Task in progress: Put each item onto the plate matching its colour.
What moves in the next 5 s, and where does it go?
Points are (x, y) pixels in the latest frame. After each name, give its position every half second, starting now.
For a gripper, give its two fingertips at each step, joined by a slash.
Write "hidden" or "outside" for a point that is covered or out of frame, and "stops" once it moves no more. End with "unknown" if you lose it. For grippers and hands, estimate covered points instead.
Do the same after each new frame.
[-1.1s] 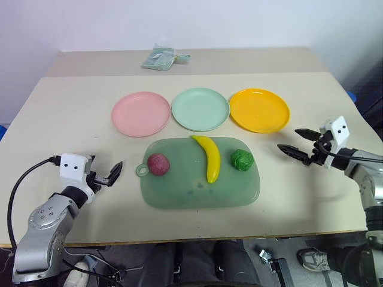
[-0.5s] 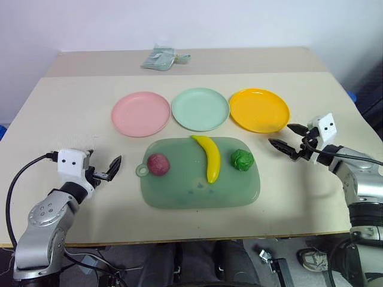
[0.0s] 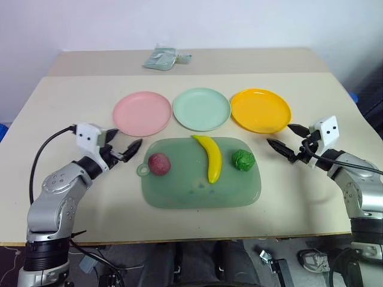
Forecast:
dark red round fruit: (159, 164) (159, 163) (158, 157) (151, 136) (137, 123) (129, 115) stops
left gripper: (119, 129)/(142, 139) (158, 149)/(172, 171) (154, 146)/(168, 164) (146, 127)/(161, 136) (128, 112)/(143, 113) (124, 117)/(140, 119) (174, 155)/(189, 180) (171, 155)/(186, 180) (165, 155)/(181, 179) (150, 153)/(167, 175) (151, 154)/(169, 176)
right gripper: (287, 125)/(266, 139) (264, 135)/(249, 154) (251, 146)/(239, 169) (245, 143)/(234, 169) (240, 140)/(227, 165) (239, 134)/(224, 157) (250, 145)/(238, 168) (248, 146)/(237, 169) (241, 142)/(229, 164) (216, 129)/(201, 145) (208, 136)/(203, 151)

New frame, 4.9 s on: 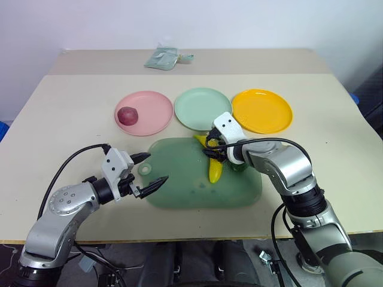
dark red round fruit: (127, 116) (127, 116) (127, 116) (124, 117) (124, 117) (121, 118) (120, 118) (124, 117) stops
yellow banana: (214, 156) (208, 160) (208, 160) (206, 159) (212, 143) (245, 108) (254, 110) (252, 113) stops
green toy cabbage: (239, 161) (239, 161) (238, 161) (237, 161) (239, 161) (239, 161) (237, 161) (239, 161) (232, 147) (208, 110) (200, 111)
left gripper: (151, 154)/(169, 176) (153, 153)/(170, 175) (153, 153)/(170, 176) (154, 152)/(172, 175) (155, 152)/(173, 175) (160, 152)/(177, 174) (168, 150)/(185, 174) (171, 151)/(187, 175) (165, 147)/(182, 169) (146, 135)/(166, 152) (138, 134)/(160, 148)
right gripper: (211, 136)/(203, 151) (201, 135)/(202, 152) (200, 135)/(194, 150) (196, 135)/(195, 151) (201, 117)/(203, 131) (246, 81)/(243, 95) (257, 105)/(247, 116) (241, 136)/(232, 159) (231, 134)/(222, 155) (209, 102)/(199, 114) (201, 99)/(188, 104)

